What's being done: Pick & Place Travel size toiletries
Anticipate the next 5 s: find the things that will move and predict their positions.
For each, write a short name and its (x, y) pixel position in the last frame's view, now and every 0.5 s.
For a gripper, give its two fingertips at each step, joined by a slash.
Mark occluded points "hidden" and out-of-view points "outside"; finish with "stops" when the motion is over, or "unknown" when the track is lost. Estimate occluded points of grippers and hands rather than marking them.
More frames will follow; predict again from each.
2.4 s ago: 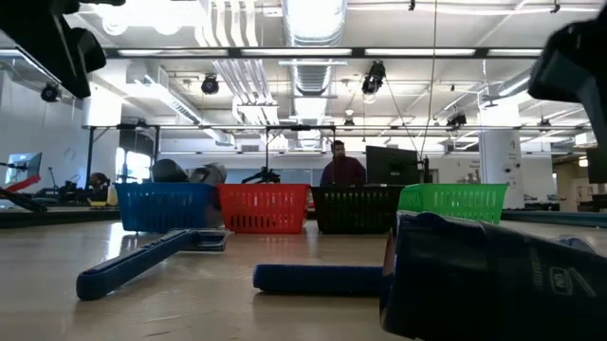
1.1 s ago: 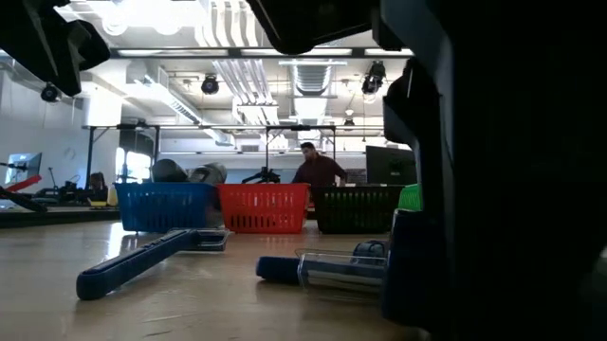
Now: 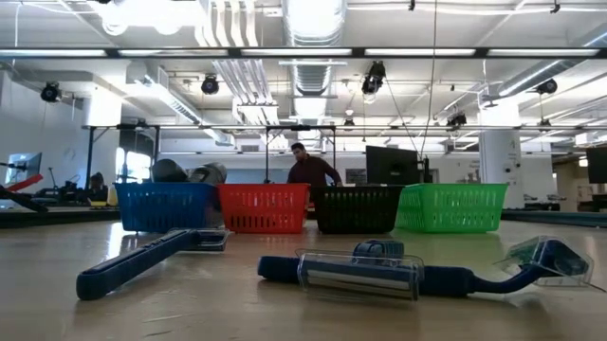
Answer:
dark deodorant stick: hidden hidden hidden hidden hidden hidden (268, 3) (261, 92) (263, 146) (276, 174) (268, 211)
robot's left gripper: outside outside outside outside outside outside (247, 5)/(247, 5) (226, 101)/(226, 101) (243, 147)/(243, 147) (262, 174)/(262, 174) (263, 177)/(275, 171)

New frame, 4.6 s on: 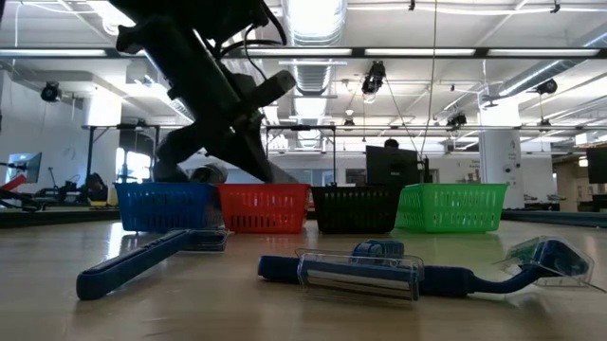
dark deodorant stick: (279, 179) (266, 219) stops
blue disposable razor: (363, 269) (363, 269) (363, 269) (363, 269) (363, 269) (431, 262) (447, 208) (451, 118) (452, 125) (445, 165) (442, 187)
blue disposable razor: (430, 273) (430, 273) (430, 273) (430, 273) (430, 273) (414, 274) stops
robot's left gripper: (264, 177)/(264, 177) (263, 173)/(277, 166) (190, 74)/(181, 57) (136, 63)/(115, 41) (125, 66)/(102, 45) (125, 66)/(101, 46) (127, 67)/(104, 46) (143, 67)/(127, 49) (147, 68)/(132, 50) (149, 68)/(134, 51) (159, 68)/(147, 53)
robot's right gripper: outside outside outside/(467, 66) (335, 143)/(447, 187) (334, 252)/(414, 263) (389, 262)/(404, 262) (386, 208)/(395, 208) (416, 83)/(421, 83) (434, 123)/(438, 123) (430, 172)/(434, 172) (427, 184)/(431, 185)

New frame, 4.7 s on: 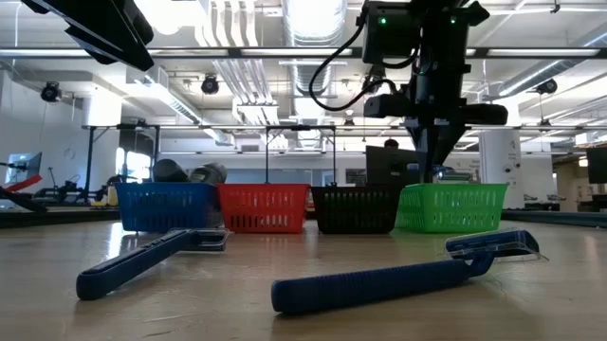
blue disposable razor: (440, 172) (443, 197) (446, 222) (446, 222) (446, 222) (446, 222) hidden hidden hidden (446, 222) (446, 222)
blue disposable razor: (411, 275) (411, 275) (411, 275) (411, 275) (411, 275) (411, 275) (435, 281) (449, 262) (448, 208) (449, 170) (453, 201)
robot's left gripper: (150, 68)/(135, 51) (162, 67)/(151, 53) (162, 67)/(151, 53) (167, 60)/(157, 44) (168, 57)/(157, 40) (163, 59)/(153, 39) (162, 59)/(154, 39) (166, 55)/(160, 33) (170, 48)/(165, 24) (176, 38)/(173, 10) (150, 61)/(149, 33)
robot's right gripper: (427, 174)/(430, 174) (429, 193)/(440, 193) (401, 158)/(434, 162) (426, 50)/(447, 92) (548, 115)/(481, 158) (486, 246)/(405, 237) (498, 300)/(426, 277) (502, 244)/(491, 243) (470, 126)/(474, 128) (442, 175)/(447, 177) (410, 160)/(436, 169)

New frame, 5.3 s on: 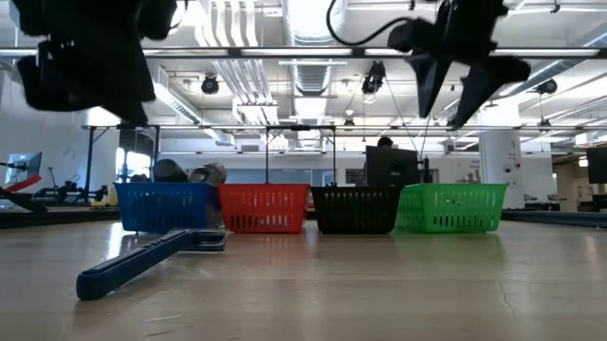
blue disposable razor: (153, 258) (153, 258) (153, 258) (171, 248) hidden hidden hidden hidden hidden hidden hidden
robot's left gripper: (141, 116)/(148, 95) (166, 171)/(178, 163) (162, 241)/(218, 224) (185, 255)/(197, 254) (321, 41)/(326, 36) outside outside outside outside outside outside
robot's right gripper: (422, 121)/(455, 130) (481, 104)/(525, 108) (501, 102)/(530, 105) (521, 96)/(540, 99) outside/(533, 38) outside outside outside outside outside outside

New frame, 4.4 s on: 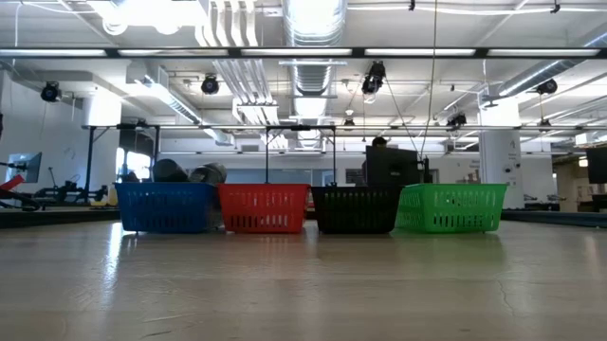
blue disposable razor: hidden hidden hidden hidden hidden (437, 198) (440, 207) (442, 217) stops
robot's left gripper: outside outside outside (302, 55)/(314, 30) (287, 47)/(296, 17) (282, 49)/(290, 20) (249, 29)/outside (236, 28)/outside (195, 34)/(190, 9) (169, 95)/(165, 75) (161, 133)/(157, 115)
robot's right gripper: outside outside outside (422, 72)/(425, 76) (431, 170)/(437, 172) (430, 188)/(442, 193) (411, 99)/(428, 122) (447, 68)/(458, 95) (434, 69)/(442, 90) (416, 31)/(420, 56) outside/(424, 21)

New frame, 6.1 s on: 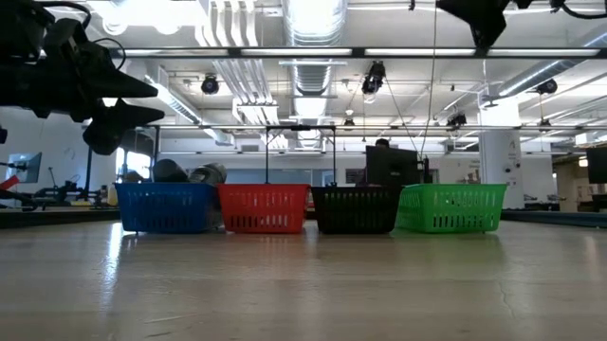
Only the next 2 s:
robot's right gripper: outside/(433, 12) outside/(459, 35) (509, 47)/(471, 75) stops

